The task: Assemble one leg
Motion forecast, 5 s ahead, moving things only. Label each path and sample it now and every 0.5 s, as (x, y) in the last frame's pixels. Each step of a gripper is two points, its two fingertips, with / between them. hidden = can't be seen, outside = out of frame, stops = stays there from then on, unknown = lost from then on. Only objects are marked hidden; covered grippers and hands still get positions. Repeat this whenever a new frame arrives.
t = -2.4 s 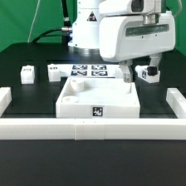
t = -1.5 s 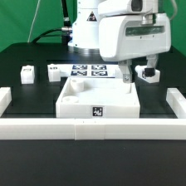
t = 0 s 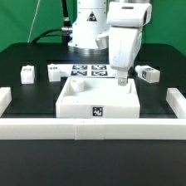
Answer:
white square tabletop: (99, 98) (99, 98) (97, 98) (96, 99) (95, 99) (110, 102) (123, 103) (134, 104) (138, 106) stops
gripper: (124, 84)/(128, 75) (115, 86)/(116, 77) (105, 92)/(107, 82) (107, 89)/(107, 86) (107, 88)/(107, 87) (110, 88)/(110, 87) (129, 91)/(128, 90) (137, 92)/(137, 91) (138, 94)/(138, 93) (139, 97)/(137, 90) (140, 99)/(136, 88)

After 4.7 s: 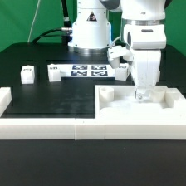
gripper: (140, 98)/(136, 89) (140, 98)/(136, 88) (144, 74)/(142, 66) (141, 73)/(144, 66) (139, 72)/(156, 67) (142, 71)/(164, 67) (144, 68)/(165, 64) (141, 68)/(161, 64) (139, 74)/(159, 70) (139, 75)/(158, 71) (144, 74)/(153, 72)

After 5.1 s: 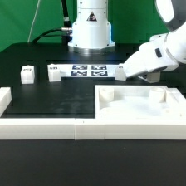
white table leg with tags: (148, 74) (149, 71) (150, 68) (151, 63) (150, 62) (151, 55) (153, 50) (156, 51) (163, 51) (167, 53) (169, 58)
gripper: (144, 74)/(153, 72) (146, 66)/(154, 64) (146, 66)/(154, 64) (146, 66)/(155, 64) (146, 62)/(154, 60) (145, 48)/(155, 46) (147, 52)/(157, 50) (151, 50)/(161, 48) (148, 51)/(159, 50) (162, 55)/(173, 54) (158, 58)/(170, 58)

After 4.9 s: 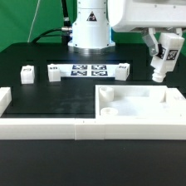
white square tabletop: (138, 106) (138, 106) (138, 106) (137, 106) (134, 106) (134, 106) stops
white table leg with tags: (167, 56) (174, 70) (177, 84) (176, 90) (174, 92) (172, 93) (170, 93) (168, 93) stops
gripper: (159, 55)/(170, 54) (169, 67)/(181, 66) (171, 83)/(183, 81) (171, 88)/(183, 86) (167, 92)/(179, 90) (163, 94)/(175, 91) (162, 94)/(177, 91) (155, 96)/(183, 90) (156, 86)/(184, 81) (161, 85)/outside (161, 79)/outside

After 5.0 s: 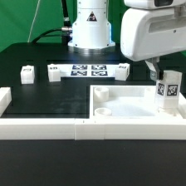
white square tabletop: (133, 106) (134, 106) (136, 105) (137, 106) (138, 106) stops
white table leg with tags: (168, 93) (169, 92) (170, 91) (171, 92) (172, 93) (174, 93) stops
gripper: (161, 79)/outside (157, 84)/(184, 77) (164, 84)/(177, 80) (164, 84)/(178, 81) (164, 85)/(182, 84) (171, 85)/(184, 87) (168, 83)/outside (161, 83)/outside (166, 83)/outside (168, 86)/outside (171, 85)/(184, 83)

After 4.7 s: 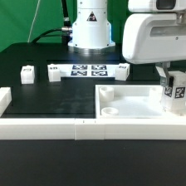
gripper: (170, 85)/(184, 83) (170, 85)/(184, 84) (166, 85)/(183, 86) (166, 84)/(179, 87) (172, 83)/(178, 87) (171, 82)/(184, 89) (160, 81)/outside (159, 85)/outside (161, 87)/outside (167, 87)/(184, 87) (167, 86)/(183, 89)

